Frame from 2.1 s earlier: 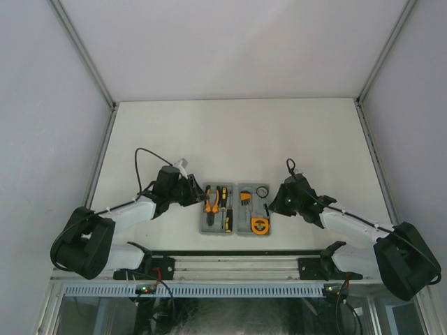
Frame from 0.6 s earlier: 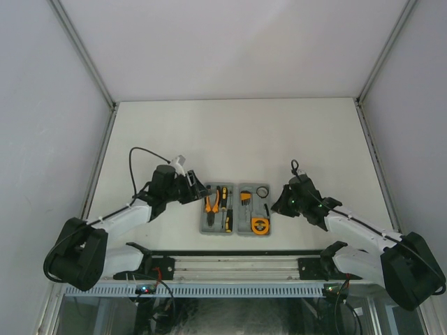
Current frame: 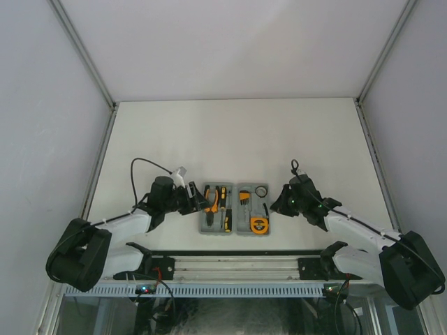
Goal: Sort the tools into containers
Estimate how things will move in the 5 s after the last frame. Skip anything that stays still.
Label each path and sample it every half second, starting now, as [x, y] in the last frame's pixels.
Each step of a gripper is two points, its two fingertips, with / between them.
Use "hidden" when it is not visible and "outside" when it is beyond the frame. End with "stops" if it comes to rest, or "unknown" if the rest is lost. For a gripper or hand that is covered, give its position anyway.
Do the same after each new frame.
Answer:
grey plastic tool case: [235, 209] [235, 207] [234, 203] [240, 201] [244, 201] [248, 201] [253, 204] [257, 206] stops
robot's left gripper: [202, 207]/[212, 204] [203, 204]/[211, 201] [204, 195]/[210, 194] [217, 189]/[223, 190] [229, 189]/[234, 189] [238, 190]/[243, 190] [246, 190]/[251, 190] [248, 191]/[254, 192] [255, 197]/[263, 200] stops
robot's right gripper: [272, 208]/[272, 208] [271, 207]/[271, 207] [267, 202]/[268, 202] [265, 201]/[265, 201] [267, 202]/[268, 203] [270, 202]/[271, 202] [273, 203]/[274, 203] [279, 202]/[283, 204] [286, 204]/[289, 205] [286, 209]/[289, 210] [280, 205]/[283, 206]

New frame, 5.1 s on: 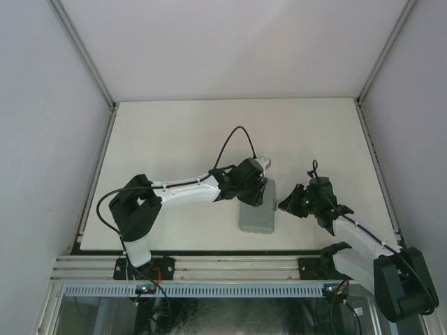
robot's left gripper: [255, 200]/[261, 203] [252, 200]/[258, 203] [234, 196]/[243, 198] [234, 206]/[242, 208] [241, 212]/[248, 214] [242, 211]/[248, 213] [242, 211]/[249, 213] [242, 211]/[248, 213] [241, 210]/[248, 211] [217, 174]/[234, 178] [159, 174]/[182, 172]
robot's right gripper: [278, 205]/[281, 206] [278, 204]/[281, 206] [272, 201]/[282, 204] [269, 203]/[279, 205] [269, 203]/[277, 205] [269, 203]/[275, 204] [268, 201]/[273, 202] [266, 198]/[270, 199] [268, 201]/[274, 201] [276, 186]/[296, 185] [298, 185]/[322, 187]

